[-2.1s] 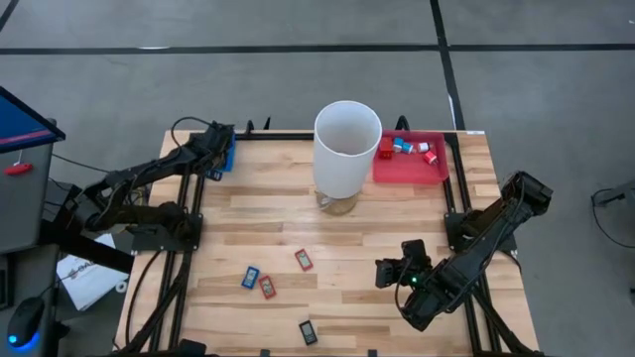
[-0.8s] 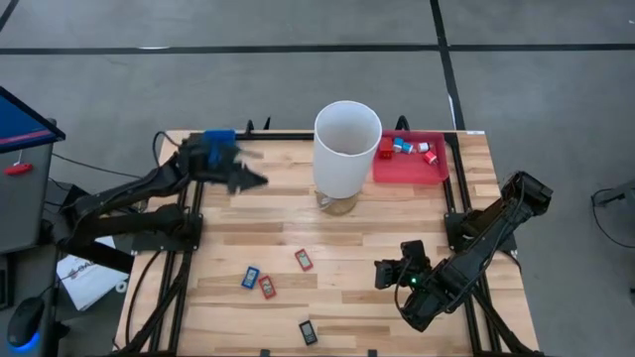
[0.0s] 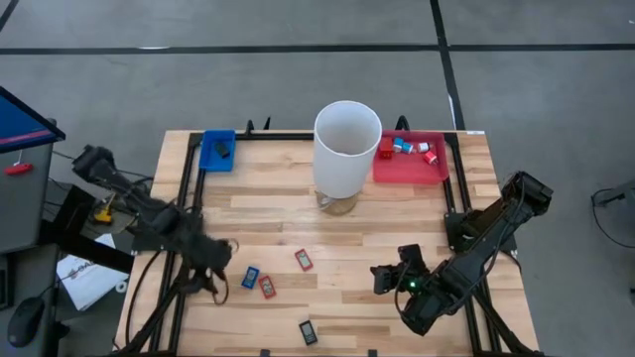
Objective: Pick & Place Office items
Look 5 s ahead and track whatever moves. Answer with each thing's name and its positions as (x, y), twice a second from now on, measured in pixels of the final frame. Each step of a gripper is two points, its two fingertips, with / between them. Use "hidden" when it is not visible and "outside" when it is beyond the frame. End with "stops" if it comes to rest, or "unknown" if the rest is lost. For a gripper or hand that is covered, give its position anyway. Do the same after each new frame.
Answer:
small blue stamp: (250, 278) (250, 278) (250, 278) (250, 278) hidden hidden hidden hidden hidden hidden (221, 147)
robot's left gripper: (223, 281)/(217, 293) (243, 272)/(235, 289) (251, 260)/(241, 285) (254, 264)/(244, 289) (255, 265)/(247, 289) (254, 262)/(250, 280) (259, 208)/(268, 220) (247, 154)/(257, 145) (217, 151)/(222, 136) (207, 153)/(209, 136) (214, 153)/(216, 137)

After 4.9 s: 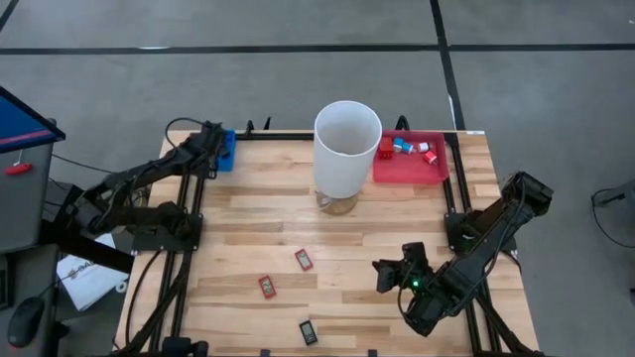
robot's left gripper: (213, 153)/(215, 137) (215, 148)/(215, 131) (216, 150)/(217, 129) (245, 134)/(253, 124) (255, 239)/(249, 252) (233, 298)/(222, 318) (242, 280)/(242, 303) (253, 283)/(257, 307) (258, 271)/(266, 295) stops
robot's right gripper: (373, 263)/(379, 261) (373, 263)/(379, 262) (372, 264)/(378, 262) (372, 264)/(378, 262) (372, 267)/(378, 265) (370, 274)/(376, 272) (370, 274)/(375, 273) (370, 279)/(375, 276) (374, 281)/(379, 277) stops

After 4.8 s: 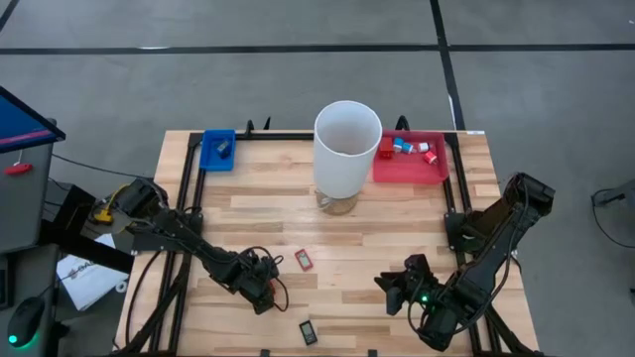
small red stamp: (267, 288) (267, 288) hidden hidden hidden (220, 147) (221, 146) (222, 145) stops
robot's left gripper: (262, 272)/(271, 296) (261, 270)/(269, 291) (265, 252)/(275, 267) (262, 204)/(277, 206) (236, 155)/(246, 146) (212, 145)/(217, 131) (214, 157)/(215, 142) (216, 153)/(215, 136) (229, 143)/(230, 127) (271, 169)/(269, 170) (293, 214)/(287, 229)
robot's right gripper: (375, 279)/(381, 275) (376, 278)/(381, 274) (376, 277)/(381, 273) (378, 273)/(383, 270) (374, 262)/(380, 259) (367, 252)/(373, 251) (365, 245)/(371, 244) (363, 246)/(369, 245) (363, 246)/(369, 245) (363, 246)/(370, 245) (360, 252)/(366, 251)

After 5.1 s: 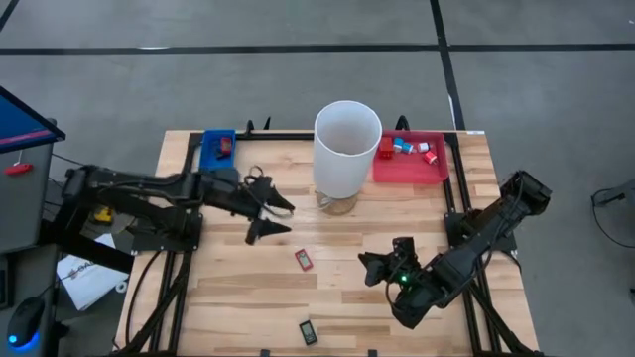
small red stamp: (304, 260) (304, 260) (304, 260) (304, 260) (304, 260) (304, 257) (259, 209) (223, 166) (210, 146) (215, 144) (222, 143)
robot's left gripper: (295, 211)/(291, 231) (279, 230)/(285, 252) (293, 250)/(304, 274) (297, 251)/(310, 272) (294, 246)/(307, 266) (295, 244)/(306, 257) (250, 212)/(262, 206) (224, 166)/(222, 155) (209, 141)/(208, 128) (214, 148)/(213, 132) (212, 148)/(210, 133)
robot's right gripper: (359, 254)/(365, 253) (361, 266)/(366, 264) (368, 274)/(373, 269) (377, 272)/(382, 267) (377, 272)/(382, 267) (375, 269)/(381, 265) (373, 262)/(379, 258) (368, 249)/(373, 246) (363, 238)/(369, 237) stops

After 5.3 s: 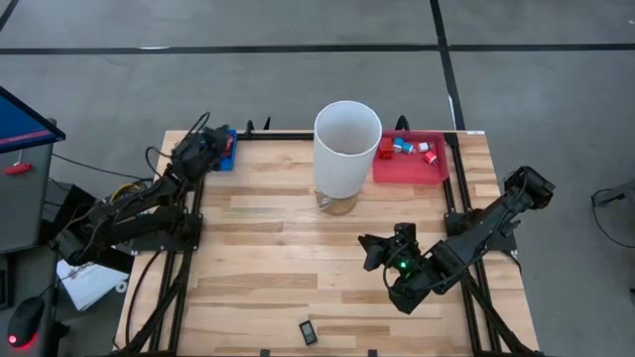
robot's left gripper: (227, 139)/(227, 127) (263, 216)/(251, 215) (261, 219)/(244, 222) (260, 219)/(242, 222) (257, 222)/(238, 225) (256, 224)/(236, 227) (256, 225)/(237, 227) (255, 225)/(235, 227) (250, 223)/(229, 225) (250, 224)/(229, 226) (249, 227)/(227, 231)
robot's right gripper: (359, 237)/(365, 236) (359, 241)/(365, 239) (342, 298)/(347, 294) (312, 330)/(317, 327) (303, 323)/(310, 320) (309, 320)/(316, 318) (308, 326)/(322, 321) (302, 336)/(319, 329) (311, 317)/(328, 310) (302, 333)/(319, 322) (305, 341)/(319, 325)

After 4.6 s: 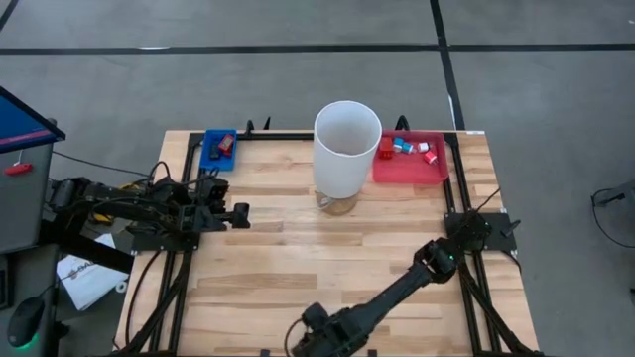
robot's left gripper: (250, 226)/(228, 228) (249, 227)/(227, 231) (249, 228)/(227, 230) (249, 227)/(227, 230) (249, 227)/(227, 230) (250, 226)/(228, 228) (248, 224)/(227, 227) (239, 232)/(214, 236) (214, 244)/(184, 251) (207, 253)/(177, 265) (208, 252)/(178, 263)
robot's right gripper: (305, 342)/(321, 331) (302, 335)/(316, 319) (296, 342)/(309, 326) (301, 344)/(313, 327) (315, 333)/(326, 316) (322, 296)/(335, 283) (323, 308)/(339, 294) (336, 337)/(351, 322) (347, 324)/(355, 304) (341, 344)/(344, 322) (340, 346)/(344, 324)

